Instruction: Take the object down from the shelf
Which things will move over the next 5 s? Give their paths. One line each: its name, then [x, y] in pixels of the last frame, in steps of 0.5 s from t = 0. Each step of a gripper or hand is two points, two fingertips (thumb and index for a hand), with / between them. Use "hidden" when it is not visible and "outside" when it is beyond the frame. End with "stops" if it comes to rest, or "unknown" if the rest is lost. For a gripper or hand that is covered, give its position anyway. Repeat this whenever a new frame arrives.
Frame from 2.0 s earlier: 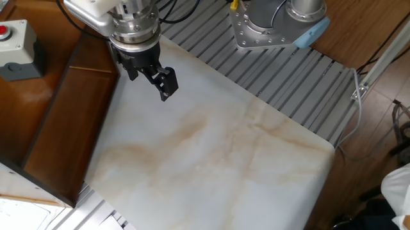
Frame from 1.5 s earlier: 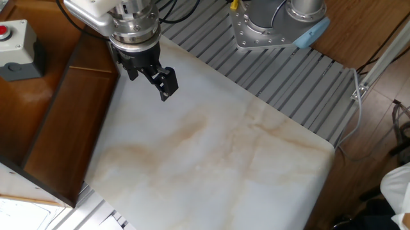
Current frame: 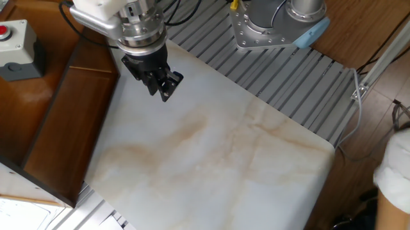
gripper: [167, 97]/[155, 91] [167, 87]/[154, 81] [161, 75]/[146, 68] [160, 56]/[142, 49] [163, 48]/[141, 39] [159, 45]/[136, 38] [155, 46]/[132, 39] [144, 46]/[121, 38] [118, 35]/[95, 28] [107, 33]/[85, 24] [96, 23]/[68, 13]

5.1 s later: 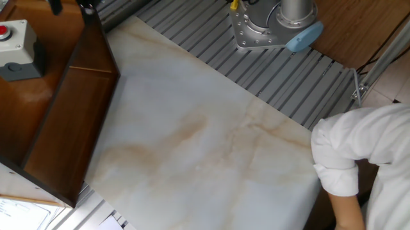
human hand: outside outside outside [234, 229]/[227, 229] [233, 229]/[226, 229] [234, 229]/[227, 229] [234, 229]/[226, 229] [233, 229]/[225, 229] [233, 229]/[225, 229] [152, 146]/[150, 142] [134, 144]/[133, 139]
gripper: [90, 17]/[60, 8] [84, 11]/[52, 2] [79, 9]/[50, 1] [71, 3]/outside [62, 2]/outside [60, 3]/outside [60, 5]/[18, 1] [68, 4]/outside [51, 3]/outside [39, 8]/outside [46, 11]/[2, 8]

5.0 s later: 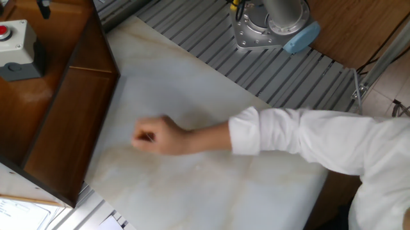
human hand: [134, 144]/[133, 139] [158, 142]/[157, 137] [238, 212]/[230, 211] [258, 229]/[249, 229] [258, 229]/[249, 229] [258, 229]/[249, 229] [258, 229]/[249, 229] [258, 229]/[249, 229] [258, 229]/[249, 229] [232, 201]/[223, 197] [231, 170]/[212, 163]
gripper: [47, 11]/[4, 8] [33, 14]/[28, 13] [31, 14]/[30, 14] [36, 18]/[35, 18] [38, 20]/[38, 20] stops

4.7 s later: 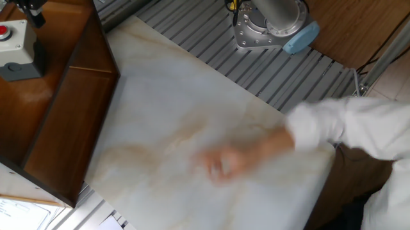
human hand: [215, 181]/[206, 174] [242, 162]/[216, 155] [296, 122]/[260, 121] [305, 189]/[282, 192] [271, 187]/[244, 181] [261, 168]/[234, 161] [268, 162]/[247, 161] [270, 174]/[259, 178] [258, 192]/[254, 195] [252, 194]/[247, 195] [240, 181]/[233, 178]
gripper: [40, 21]/[40, 21] [40, 21]/[40, 21] [40, 21]/[40, 21] [45, 21]/[45, 21] [62, 23]/[62, 23] [69, 22]/[68, 22] [71, 21]/[71, 21] [72, 20]/[72, 20] [78, 18]/[77, 18] [83, 21]/[70, 18] [78, 26]/[43, 19]

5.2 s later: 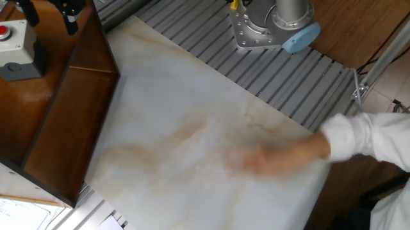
human hand: [236, 176]/[227, 171] [74, 81]/[89, 42] [188, 137]/[172, 132] [166, 90]/[155, 65] [200, 177]/[181, 185] [265, 203]/[259, 204] [261, 201]/[256, 204] [263, 203]/[256, 206] stops
gripper: [74, 28]/[38, 20] [69, 31]/[32, 22] [59, 35]/[20, 25] [53, 38]/[14, 27] [56, 38]/[16, 27] [52, 38]/[9, 25] [51, 34]/[8, 21] [49, 31]/[5, 18] [44, 30]/outside [31, 26]/outside [21, 22]/outside

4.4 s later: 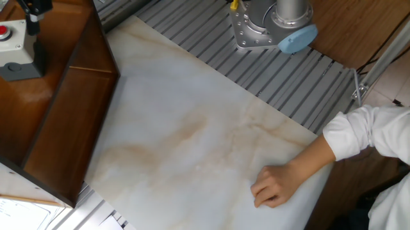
gripper: [32, 27]/outside [21, 22]/outside [17, 22]/outside [16, 23]/outside [24, 16]/outside [26, 5]/outside [21, 8]/outside [22, 26]/outside [21, 30]/outside [8, 19]/outside [16, 24]/outside

